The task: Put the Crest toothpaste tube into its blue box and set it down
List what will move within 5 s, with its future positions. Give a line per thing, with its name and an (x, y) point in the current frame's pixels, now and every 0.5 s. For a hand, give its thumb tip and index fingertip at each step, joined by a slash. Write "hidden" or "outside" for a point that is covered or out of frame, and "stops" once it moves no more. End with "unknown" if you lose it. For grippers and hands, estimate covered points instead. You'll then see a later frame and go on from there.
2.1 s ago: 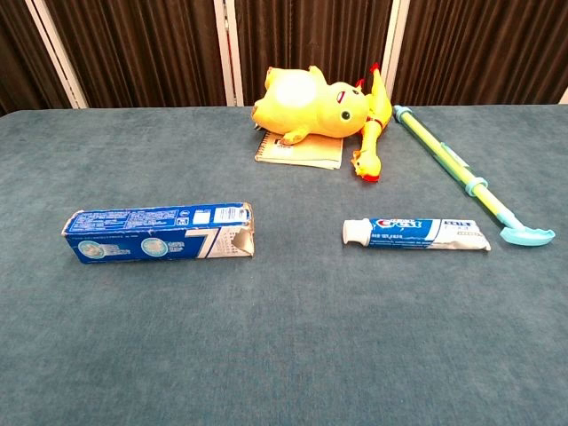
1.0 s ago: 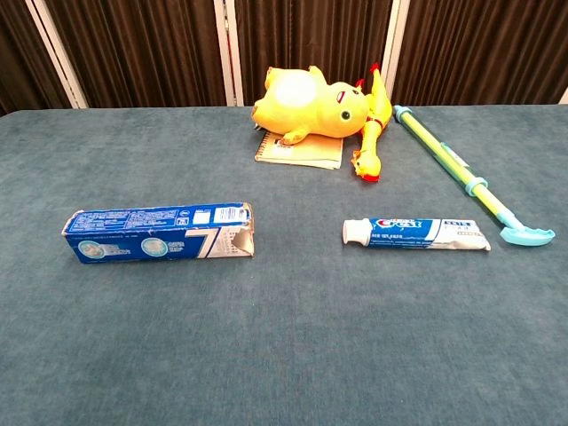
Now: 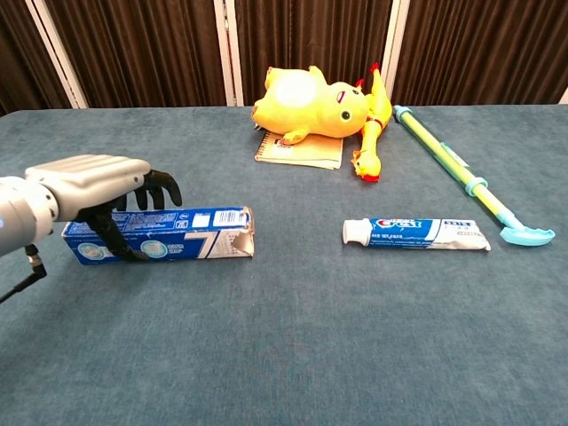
blue toothpaste box: (160, 235) (149, 244) (161, 196) (163, 137) (158, 104) (155, 106) (158, 106) (172, 103) (207, 105) (242, 109) (266, 95)
Crest toothpaste tube: (416, 233) (416, 233) (416, 233) (416, 233) (416, 233) (417, 234) (420, 230) (421, 177) (459, 49) hidden hidden
left robot hand: (146, 257)/(179, 203) (153, 262)/(171, 214) (163, 216)/(180, 164) (162, 160)/(180, 101) (157, 128)/(176, 66) (154, 130)/(173, 69) (156, 131)/(175, 69) (169, 132)/(180, 65) (201, 138)/(197, 70) (236, 141)/(227, 77) (260, 126)/(252, 61)
right robot hand: outside outside outside outside (498, 239)/(449, 185) (457, 257)/(422, 217) (459, 251)/(438, 217) (462, 201)/(442, 164) (513, 66)/(496, 43) outside outside

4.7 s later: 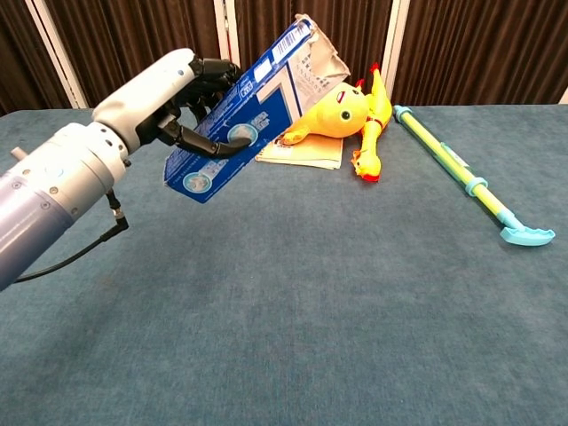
blue toothpaste box: (255, 110) (273, 85) (277, 66) (283, 58) (297, 63) (323, 63) (355, 58) (391, 44) (425, 26) (445, 20) (442, 16)
left robot hand: (249, 141)/(240, 78) (266, 116)/(259, 49) (270, 97)/(262, 28) (276, 90)/(268, 20) (290, 95)/(282, 25) (315, 96)/(309, 25) (346, 91)/(339, 19) (382, 80)/(373, 7) (417, 63)/(406, 0) (436, 57)/(426, 0) (433, 53)/(423, 0)

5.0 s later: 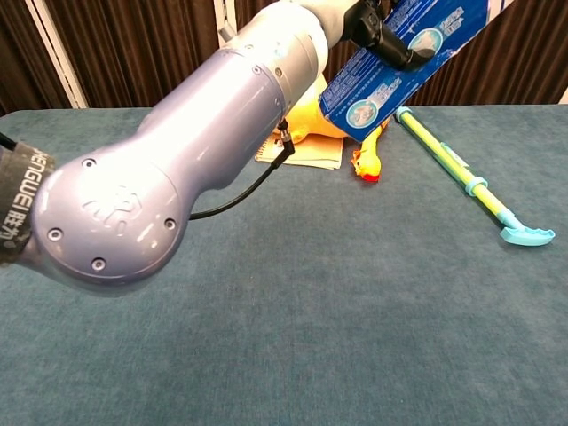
blue toothpaste box: (442, 16) (439, 17) (446, 3) (452, 1) (460, 0) (469, 0) (473, 0) (465, 0) (447, 0) (437, 0) (399, 0)
left robot hand: (433, 53)/(423, 0) (431, 55)/(422, 0) (438, 35)/(427, 0) (455, 16)/(443, 0) (473, 0)/(459, 0) (479, 4)/(464, 0) (483, 3)/(468, 0) (485, 0)/(469, 0) outside outside outside

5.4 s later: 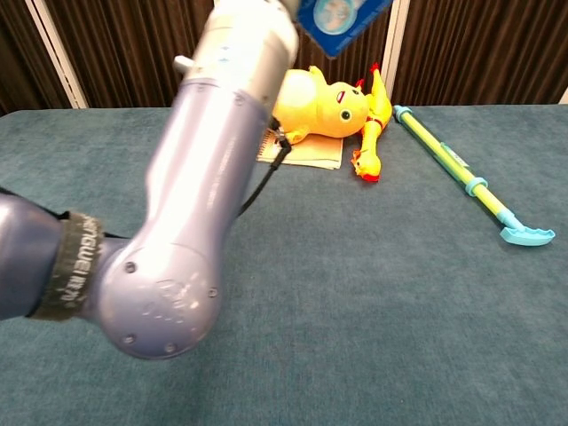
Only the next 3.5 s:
blue toothpaste box: (364, 0) hidden hidden (214, 73) (177, 204) (179, 236) stops
left robot hand: outside outside outside (209, 81)/(207, 60) (163, 222)/(182, 159) (130, 247)/(156, 160) (90, 239)/(122, 141) outside

